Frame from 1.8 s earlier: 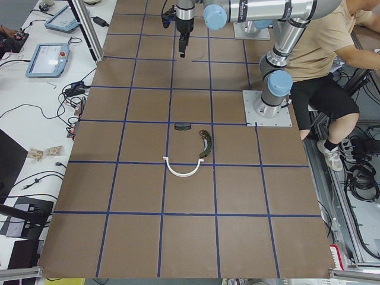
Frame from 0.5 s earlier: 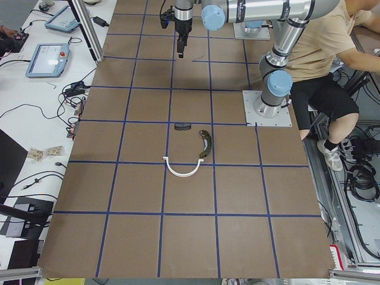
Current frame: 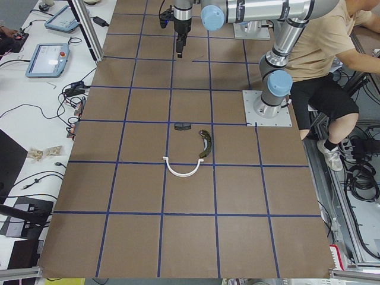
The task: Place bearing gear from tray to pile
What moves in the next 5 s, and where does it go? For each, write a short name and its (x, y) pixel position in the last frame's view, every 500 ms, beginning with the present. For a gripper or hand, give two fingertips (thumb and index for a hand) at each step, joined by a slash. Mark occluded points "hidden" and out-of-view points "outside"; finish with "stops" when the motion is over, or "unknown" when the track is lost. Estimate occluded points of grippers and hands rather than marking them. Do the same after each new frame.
green-handled reacher tool: hidden hidden hidden hidden hidden hidden (366, 83) (346, 102) (327, 120) (311, 132) (307, 125)
hand on the left: outside outside outside (379, 83)/(377, 89) (373, 82)/(371, 88) (366, 81)/(363, 87) (356, 81)/(352, 87) (341, 84)/(337, 90) (325, 86)/(322, 93) (313, 88)/(310, 96) (312, 88)/(308, 96)
hand on the right: outside outside outside outside outside outside outside outside outside (318, 81)/(319, 85) (328, 79)/(330, 83)
robot's right gripper: outside outside outside outside outside outside outside outside (172, 32)/(172, 30) (182, 58)/(182, 56) (182, 62)/(182, 56)

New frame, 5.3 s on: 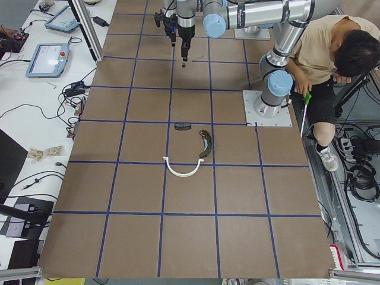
small black bearing gear: (183, 65) (183, 65) (183, 65) (183, 65) (183, 65) (182, 66) (179, 68) (170, 79) (169, 108) (169, 133) (173, 140)
green-handled reacher tool: (304, 120) (306, 123) (308, 126) (307, 126) (306, 126) (306, 126) (307, 127) stops
hand on the left: (311, 88)/(306, 96) (311, 88)/(307, 96) (311, 88)/(307, 96) (308, 92)/(304, 99) (307, 94)/(304, 101) (307, 94)/(304, 101) stops
robot's left gripper: (185, 62)/(188, 50) (187, 60)/(189, 49) (184, 63)/(188, 52) (182, 66)/(186, 56) (181, 69)/(185, 60) (182, 69)/(184, 66) (179, 67)/(181, 65) (170, 80)/(171, 77) (171, 110)/(172, 106) (176, 132)/(177, 128) (178, 139)/(179, 135)
robot's right gripper: (174, 46)/(171, 39) (167, 16)/(162, 8) outside outside outside outside outside outside outside outside outside

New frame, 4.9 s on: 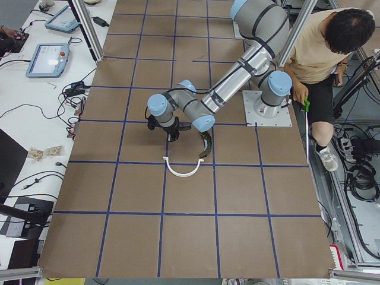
small black bearing gear: (172, 140) (177, 141) (181, 142) stops
small black bearing gear: hidden hidden (175, 32) (180, 44) (185, 58) (185, 61) (185, 64) (185, 66) stops
hand on the left: (308, 96)/(305, 103) (309, 99)/(306, 107) (310, 102)/(307, 111) stops
hand on the right: (335, 79)/(339, 85) (318, 84)/(320, 91) (300, 88)/(300, 97) (292, 90)/(292, 100) stops
robot's left gripper: (177, 138)/(178, 134) (182, 139)/(183, 136) (184, 142)/(185, 137) (181, 142)/(183, 129) (174, 121)/(176, 106) (172, 99)/(174, 85) (175, 79)/(178, 66) (178, 72)/(181, 60) (181, 70)/(185, 59) (183, 69)/(187, 60) (184, 69)/(185, 66)
robot's right gripper: outside (170, 2)/outside (172, 25)/(171, 23) (181, 47)/(181, 45) (186, 62)/(186, 59) (175, 51)/(175, 43) (170, 22)/(170, 14) outside outside outside outside

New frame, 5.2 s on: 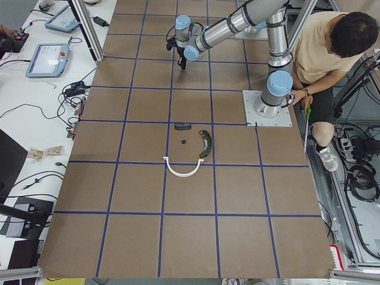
small black bearing gear: (183, 68) (174, 72) (168, 87) (168, 114) (170, 126) (173, 139) (176, 148) (180, 147) (183, 147) stops
robot's left gripper: (183, 69)/(184, 67) (177, 69)/(178, 67) (168, 87)/(169, 84) (172, 120)/(173, 117) (178, 138)/(179, 134) (180, 144)/(181, 140) (181, 145)/(182, 141) (182, 146)/(182, 142) (183, 147)/(184, 142) (180, 148)/(183, 135) (173, 124)/(175, 109)

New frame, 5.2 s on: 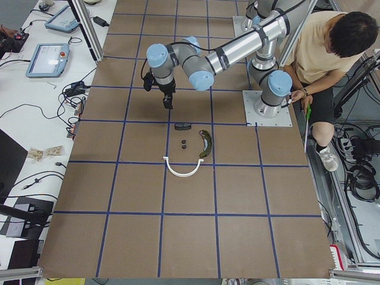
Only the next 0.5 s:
robot's left gripper: (171, 108)/(174, 93) (175, 76)/(178, 63)

